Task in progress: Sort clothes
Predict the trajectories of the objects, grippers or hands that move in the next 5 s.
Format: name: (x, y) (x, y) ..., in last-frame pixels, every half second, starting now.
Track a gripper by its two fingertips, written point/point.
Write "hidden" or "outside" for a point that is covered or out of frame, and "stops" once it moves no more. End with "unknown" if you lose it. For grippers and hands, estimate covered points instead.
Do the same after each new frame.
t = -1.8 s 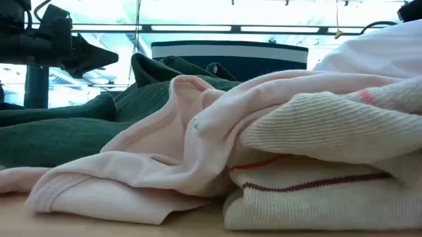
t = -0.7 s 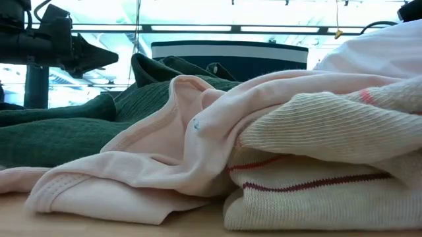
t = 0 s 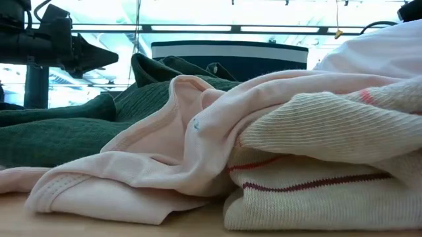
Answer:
robot's left gripper: (118, 59)/(118, 57) (118, 59)/(118, 57) (118, 59)/(118, 57) (118, 59)/(118, 57) (118, 59)/(118, 56) (115, 38)/(114, 34) (119, 40)/(119, 37) (111, 24)/(110, 20) (114, 39)/(111, 31) (118, 76)/(115, 73) (111, 112)/(109, 109)

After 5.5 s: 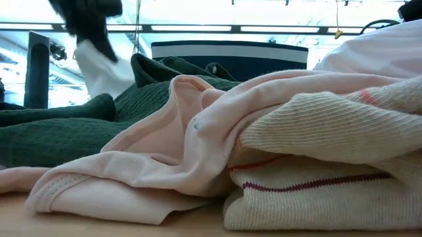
white garment: (107, 78) (120, 37) (177, 9) hidden hidden hidden hidden hidden hidden hidden hidden
robot's left gripper: (117, 60)/(117, 60) outside outside (213, 19)/(214, 17) (203, 9)/(205, 6) outside (130, 45)/(132, 42) (112, 102)/(116, 101) (111, 131)/(115, 131) (113, 141)/(114, 142) (116, 118)/(116, 118)
robot's right gripper: (339, 90)/(336, 95) (338, 90)/(336, 95) (338, 89)/(336, 95) (338, 89)/(336, 95) (338, 89)/(335, 94) (338, 89)/(335, 94) (338, 89)/(335, 94) (338, 88)/(335, 94) (336, 84)/(333, 90) (334, 79)/(332, 86) (333, 77)/(331, 84)

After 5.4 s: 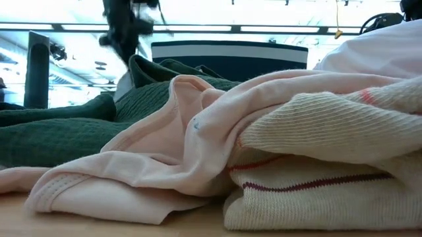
grey sock: (125, 89) (171, 40) hidden hidden hidden hidden hidden hidden hidden hidden hidden
robot's left gripper: (133, 68)/(133, 68) outside (203, 11)/(203, 10) (201, 33)/(204, 29) (164, 17)/(166, 13) (118, 61)/(122, 59) (93, 114)/(97, 114) (81, 130)/(85, 131) (85, 133)/(89, 134) (76, 138)/(79, 140) (75, 132)/(75, 132)

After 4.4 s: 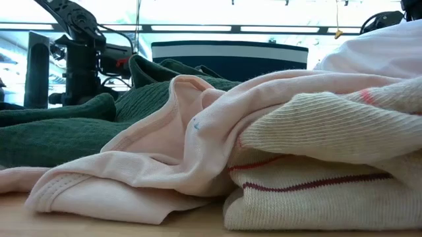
teal sock: hidden hidden (108, 93) (141, 49) (168, 29) hidden hidden hidden hidden hidden hidden
robot's left gripper: (79, 138)/(82, 139) (71, 136)/(72, 136) (102, 93)/(102, 93) (144, 32)/(144, 32) (182, 26)/(182, 26) (188, 47)/(190, 45) (178, 38)/(181, 35) (135, 55)/(138, 53) (126, 110)/(131, 108) (137, 136)/(141, 135) (137, 148)/(138, 148)

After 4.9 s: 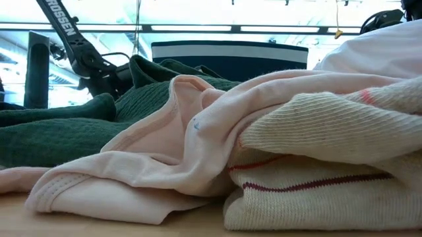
robot's left gripper: (138, 151)/(139, 151) (131, 107)/(131, 107) (146, 37)/(146, 37) (186, 31)/(187, 31) (196, 34)/(197, 30) (184, 26)/(186, 21) (137, 13)/(137, 6) (123, 21)/(121, 13) (126, 44)/(123, 35) (124, 46)/(120, 37) (126, 39)/(123, 31)
robot's right gripper: (331, 71)/(329, 80) (331, 71)/(329, 80) (331, 70)/(329, 79) (331, 70)/(329, 79) (331, 70)/(329, 79) (331, 70)/(329, 79) (331, 70)/(329, 79) (331, 70)/(329, 79) (329, 65)/(328, 77) (328, 60)/(327, 73) (340, 27)/(336, 40)

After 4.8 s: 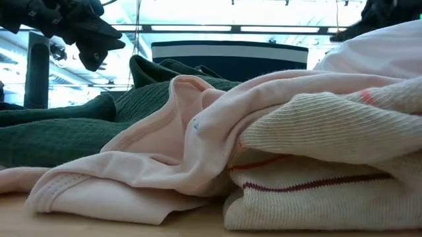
black garment: hidden hidden hidden hidden hidden hidden (256, 14) (241, 26) (225, 38) hidden hidden
robot's left gripper: (124, 45)/(121, 36) (127, 39)/(123, 30) (128, 48)/(125, 40) (131, 62)/(128, 54) (135, 57)/(132, 48) stops
robot's right gripper: (333, 34)/(328, 49) (343, 32)/(339, 44) (362, 84)/(359, 94) (364, 124)/(360, 128) (341, 43)/(341, 43) outside outside outside (222, 26)/(222, 26) (234, 65)/(236, 66) (234, 51)/(242, 58)

